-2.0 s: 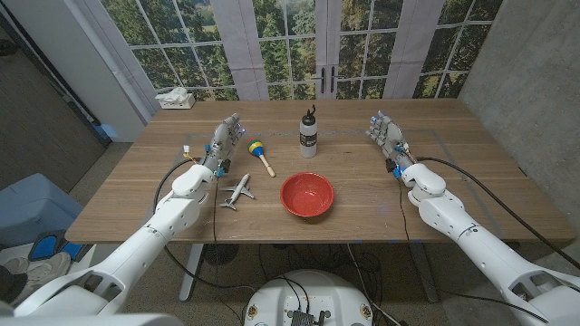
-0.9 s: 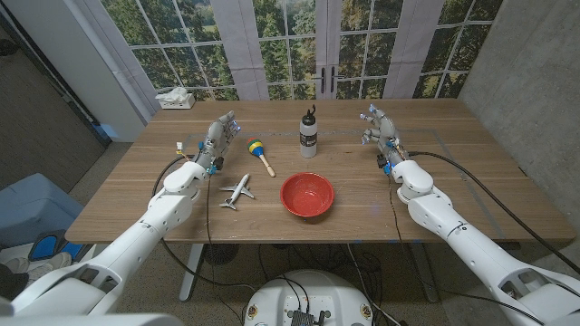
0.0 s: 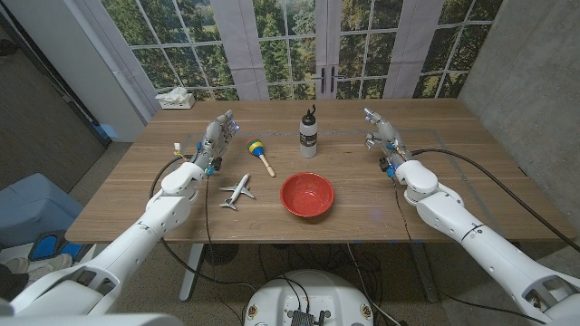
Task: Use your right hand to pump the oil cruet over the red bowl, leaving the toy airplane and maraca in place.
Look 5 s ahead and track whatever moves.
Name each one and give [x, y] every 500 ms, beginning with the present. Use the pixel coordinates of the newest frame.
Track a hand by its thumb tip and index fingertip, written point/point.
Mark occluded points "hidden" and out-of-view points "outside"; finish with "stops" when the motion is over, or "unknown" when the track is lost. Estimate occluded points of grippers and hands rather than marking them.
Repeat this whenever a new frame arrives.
right robot hand: [365, 117]/[365, 109] [352, 120]/[364, 116] [345, 122]/[358, 117] [342, 125]/[354, 117] [334, 127]/[347, 118] [328, 129]/[339, 120] [321, 130]/[333, 120] [315, 132]/[326, 121] [308, 135]/[321, 123] [302, 137]/[316, 125] [298, 139]/[311, 128]

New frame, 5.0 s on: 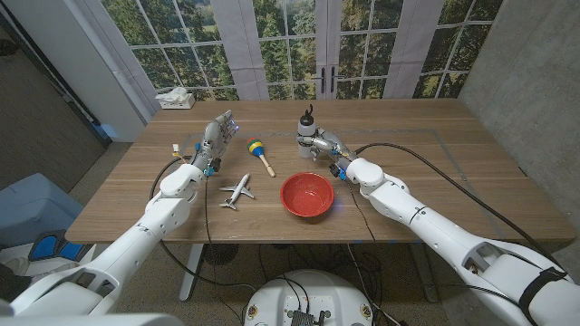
translucent oil squeeze bottle with black cap: [306, 134] [306, 134] [306, 133] [309, 130] [312, 127] [319, 125] [328, 124] [338, 126] [347, 128] [355, 131] [360, 135]
right robot hand: [298, 139]/[311, 128] [298, 139]/[306, 129] [300, 138]/[300, 132] [304, 134]/[301, 130] [308, 131]/[304, 127] [315, 130]/[310, 124] [324, 129]/[319, 124] [334, 131]/[329, 125] [343, 134]/[339, 127] [349, 137]/[346, 130] [354, 140]/[351, 133]

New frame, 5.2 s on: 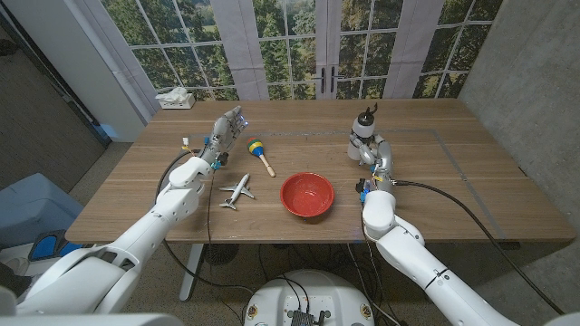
translucent oil squeeze bottle with black cap: [362, 137] [366, 142] [371, 147] [376, 153] [380, 158] [378, 160] [370, 161] [361, 161] [355, 160] [350, 158] [346, 155]
right robot hand: [355, 141]/[353, 134] [359, 147]/[356, 139] [362, 152]/[361, 143] [367, 158]/[366, 150] [371, 164]/[370, 155] [368, 166]/[367, 157] [361, 168]/[359, 158] [351, 168]/[349, 158] [346, 167]/[346, 156] [342, 166]/[346, 151] [338, 166]/[346, 146]

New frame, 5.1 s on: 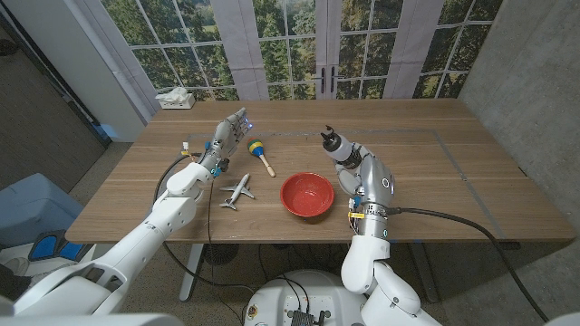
right robot hand: [337, 166]/[346, 145] [338, 165]/[349, 143] [339, 164]/[351, 140] [343, 163]/[353, 138] [347, 162]/[355, 136] [350, 162]/[356, 135] [350, 164]/[353, 136] [348, 166]/[351, 138] [347, 168]/[350, 140] [349, 171]/[350, 143] [351, 175]/[348, 147]

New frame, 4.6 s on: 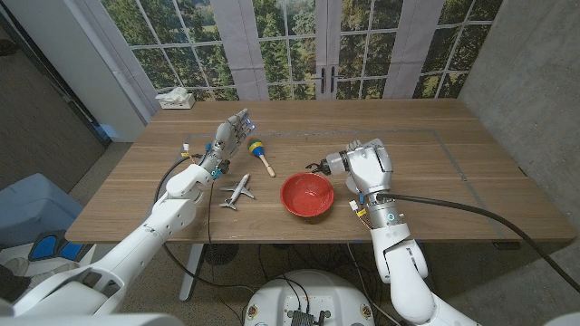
translucent oil squeeze bottle with black cap: [349, 158] [349, 163] [347, 163] [346, 162] [346, 159] [345, 155] [345, 150] [343, 147] [342, 146] stops
right robot hand: [350, 172]/[350, 144] [352, 176]/[347, 148] [349, 176]/[345, 147] [347, 175]/[345, 146] [347, 173]/[346, 144] [346, 168]/[349, 139] [347, 164]/[348, 136] [346, 161]/[346, 133] [345, 161]/[345, 133] [343, 161]/[343, 133] [343, 163]/[341, 135]

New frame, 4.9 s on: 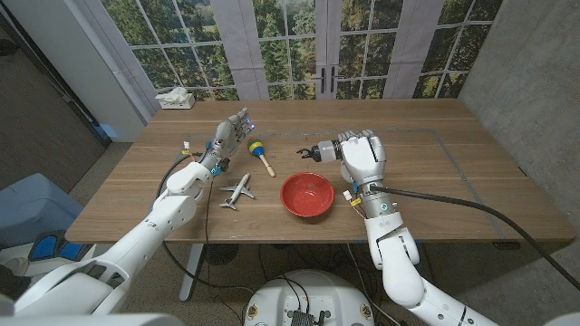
translucent oil squeeze bottle with black cap: [339, 149] [339, 151] [339, 151] [340, 150] [340, 146] [342, 144] [343, 140] [346, 138] [346, 133] [345, 129] [344, 124]
right robot hand: [343, 162]/[341, 135] [343, 165]/[340, 138] [344, 164]/[340, 137] [344, 163]/[340, 136] [344, 160]/[338, 133] [345, 158]/[339, 130] [344, 154]/[343, 128] [345, 150]/[347, 125] [343, 145]/[348, 122] [341, 140]/[348, 119] [339, 135]/[349, 116]

